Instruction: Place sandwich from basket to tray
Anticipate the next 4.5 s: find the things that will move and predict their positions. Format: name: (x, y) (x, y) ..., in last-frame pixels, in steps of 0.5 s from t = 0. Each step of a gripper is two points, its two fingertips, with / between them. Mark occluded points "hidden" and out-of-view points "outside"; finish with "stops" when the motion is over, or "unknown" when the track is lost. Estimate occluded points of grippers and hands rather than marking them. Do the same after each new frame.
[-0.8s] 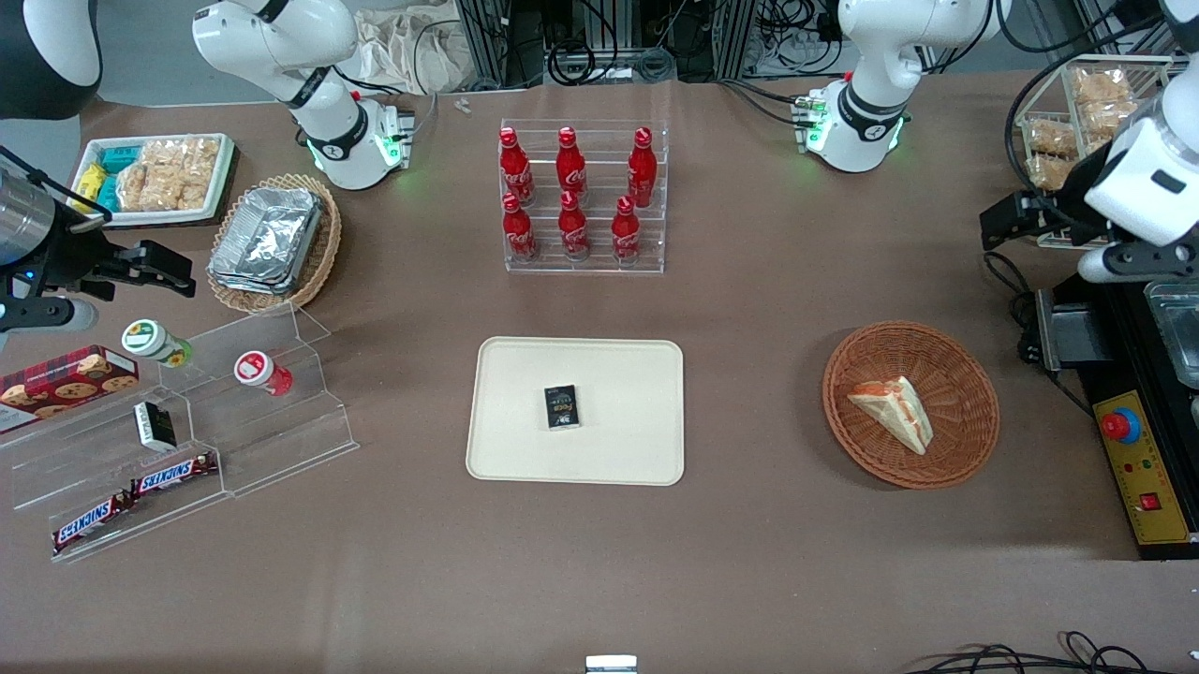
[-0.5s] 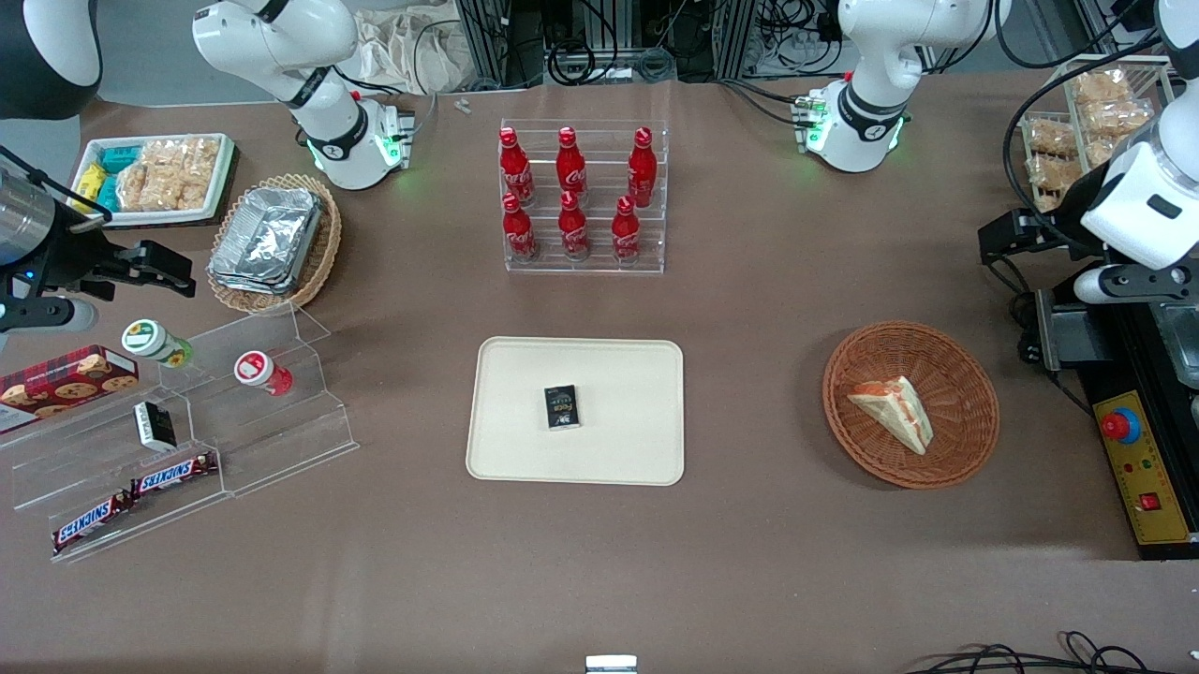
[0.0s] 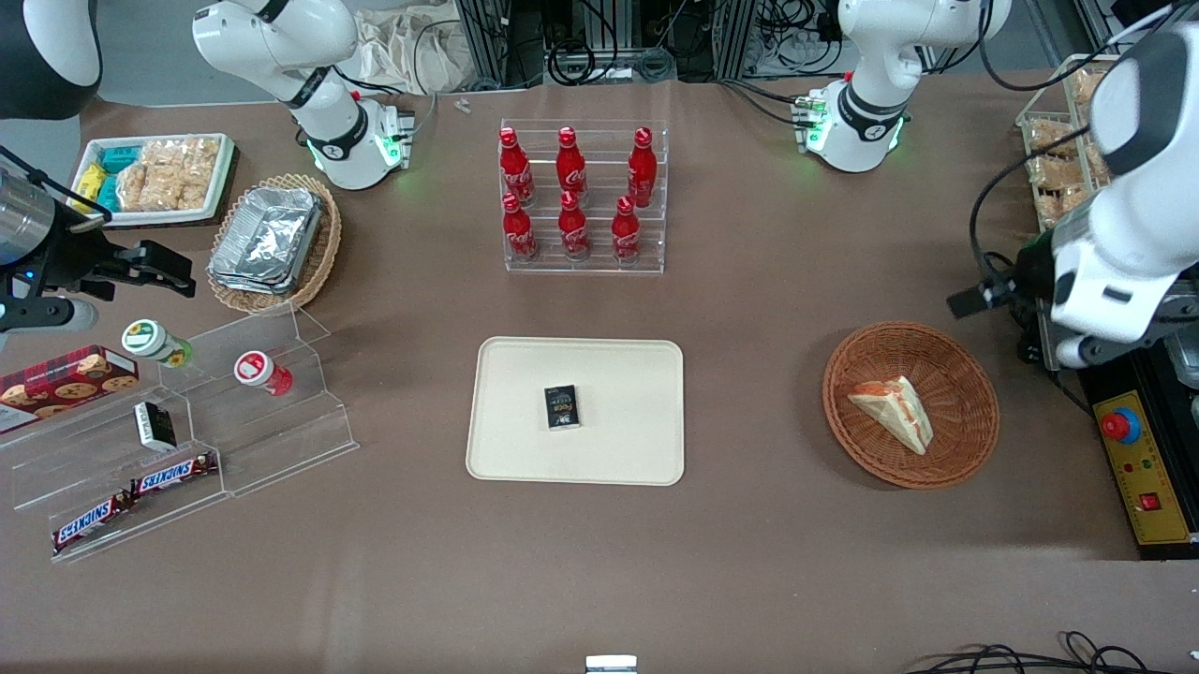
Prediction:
triangular wrapped sandwich: (896, 412) (896, 412) (898, 411) (901, 410) (853, 388) (740, 364) (670, 386) (661, 410) stops
right gripper: (950, 300)/(955, 315) (899, 376)/(909, 389) (895, 385)/(906, 399) (890, 394)/(903, 408) (842, 379)/(857, 384) (733, 361)/(751, 357) (660, 388)/(680, 388) (650, 411)/(673, 411) (664, 400)/(691, 403) (693, 365)/(726, 375)

